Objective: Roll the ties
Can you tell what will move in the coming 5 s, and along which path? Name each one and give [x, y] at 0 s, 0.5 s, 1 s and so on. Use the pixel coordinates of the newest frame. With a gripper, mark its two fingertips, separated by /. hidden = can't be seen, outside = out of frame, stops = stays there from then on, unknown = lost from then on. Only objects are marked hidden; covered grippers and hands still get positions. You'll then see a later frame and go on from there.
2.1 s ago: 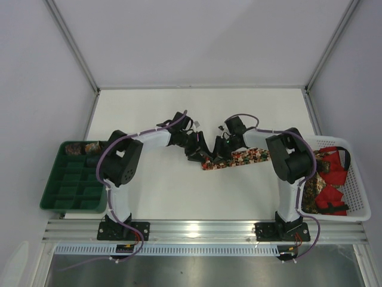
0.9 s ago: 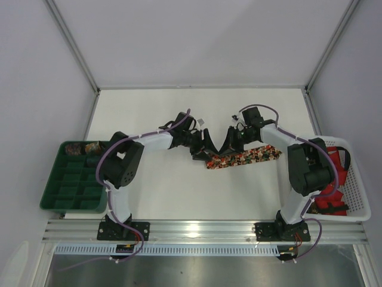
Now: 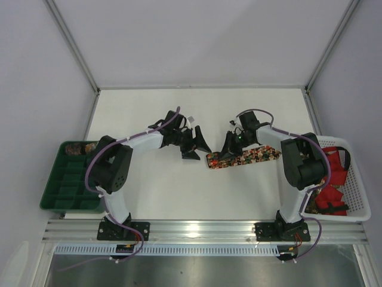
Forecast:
robot's left gripper: [200, 158]/[211, 152] [201, 161]/[211, 154] [201, 163]/[211, 156] [203, 165]/[213, 157] [208, 165]/[216, 159] [210, 163]/[216, 159] [211, 163]/[215, 160] [211, 163]/[215, 160] [210, 163]/[215, 160] [208, 165]/[212, 161] [208, 165]/[212, 161]

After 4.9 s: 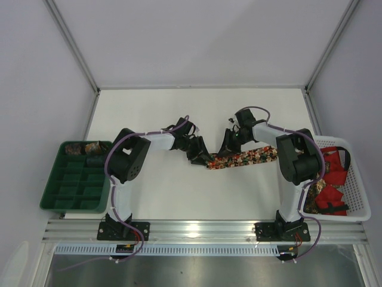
colourful patterned tie: [242, 158] [242, 163] [242, 167] [242, 170] [239, 169] [239, 169] [236, 164] [231, 158] [226, 154] stops
robot's left gripper: [208, 165]/[212, 161] [207, 164]/[212, 161] [209, 160]/[214, 157] [209, 161]/[214, 159] [196, 169]/[209, 163] [192, 159]/[206, 155] [192, 145]/[208, 143] [195, 140]/[211, 144] [200, 149]/[216, 156] [205, 157]/[219, 168] [201, 155]/[214, 168]
robot's right gripper: [218, 156]/[218, 156] [218, 158]/[218, 158] [216, 159]/[216, 159] [216, 159]/[216, 160] [219, 152]/[220, 153] [240, 172]/[242, 173] [248, 180]/[251, 181] [239, 156]/[247, 159] [238, 153]/[251, 158] [241, 156]/[254, 161] [242, 158]/[255, 163]

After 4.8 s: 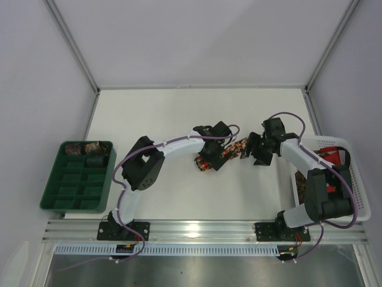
colourful patterned tie: [226, 153] [226, 153] [226, 152] [227, 151] [227, 150] [227, 150] [227, 150] [225, 151] [224, 153] [221, 160] [222, 160]
robot's left gripper: [203, 156]/[216, 169] [202, 156]/[214, 170] [206, 159]/[214, 169] [205, 156]/[213, 166] [206, 153]/[217, 165] [210, 157]/[215, 163] [205, 155]/[216, 166] [187, 134]/[204, 139] [175, 161]/[189, 155] [172, 163]/[183, 156] [177, 169]/[187, 162]
robot's right gripper: [241, 157]/[254, 163] [242, 157]/[255, 163] [242, 157]/[254, 163] [241, 158]/[254, 164] [240, 159]/[253, 165] [240, 159]/[253, 165] [240, 158]/[253, 165] [236, 145]/[241, 148] [235, 143]/[239, 146] [226, 150]/[233, 154] [198, 153]/[204, 154]

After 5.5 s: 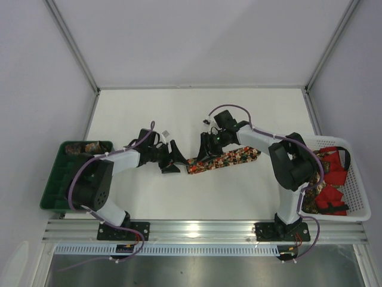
colourful patterned tie: [223, 160] [223, 160] [225, 160] [227, 159] [231, 158] [238, 157] [240, 157] [240, 156] [236, 157] stops
robot's left gripper: [180, 170]/[189, 164] [183, 170]/[191, 164] [191, 166]/[197, 161] [197, 161]/[203, 157] [205, 160]/[211, 156] [212, 156]/[219, 152] [223, 153]/[230, 148] [223, 152]/[230, 148] [207, 145]/[214, 140] [195, 153]/[201, 150] [188, 166]/[196, 161]
robot's right gripper: [197, 161]/[202, 162] [200, 163]/[203, 164] [201, 164]/[203, 164] [204, 164]/[205, 164] [215, 158]/[216, 159] [224, 154]/[227, 155] [226, 153]/[232, 155] [226, 152]/[232, 155] [218, 157]/[225, 160] [215, 153]/[222, 155] [207, 156]/[211, 157]

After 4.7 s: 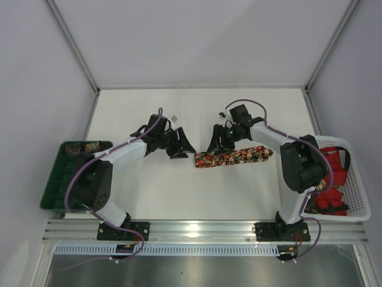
robot's left gripper: [188, 156]/[195, 152] [191, 163]/[197, 159] [193, 167]/[199, 161] [198, 161]/[203, 156] [204, 154]/[208, 151] [211, 154]/[216, 150] [216, 155]/[220, 152] [217, 154]/[221, 152] [215, 156]/[221, 152] [200, 158]/[207, 154] [201, 164]/[207, 159]
robot's right gripper: [208, 152]/[215, 154] [208, 157]/[212, 158] [209, 157]/[212, 158] [209, 157]/[212, 158] [211, 156]/[214, 157] [216, 157]/[220, 158] [226, 151]/[232, 153] [218, 153]/[223, 156] [219, 155]/[220, 156] stops

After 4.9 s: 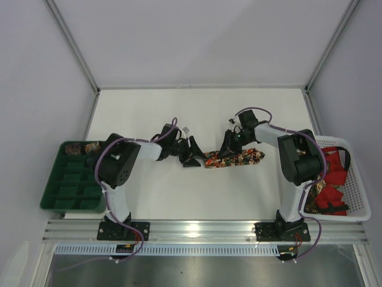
robot's left gripper: [201, 165]/[207, 159] [207, 164]/[213, 158] [208, 163]/[213, 158] [212, 160]/[219, 157] [212, 162]/[218, 159] [212, 163]/[219, 160] [216, 162]/[223, 159] [209, 166]/[221, 162] [194, 165]/[207, 163] [200, 149]/[203, 149] [206, 159]/[208, 159]
robot's right gripper: [218, 157]/[220, 158] [218, 157]/[220, 158] [218, 158]/[221, 160] [220, 160]/[224, 161] [217, 159]/[221, 160] [213, 157]/[216, 158] [216, 158]/[220, 160] [217, 159]/[221, 160] [215, 152]/[221, 154] [227, 176]/[227, 176] [223, 184]/[223, 184]

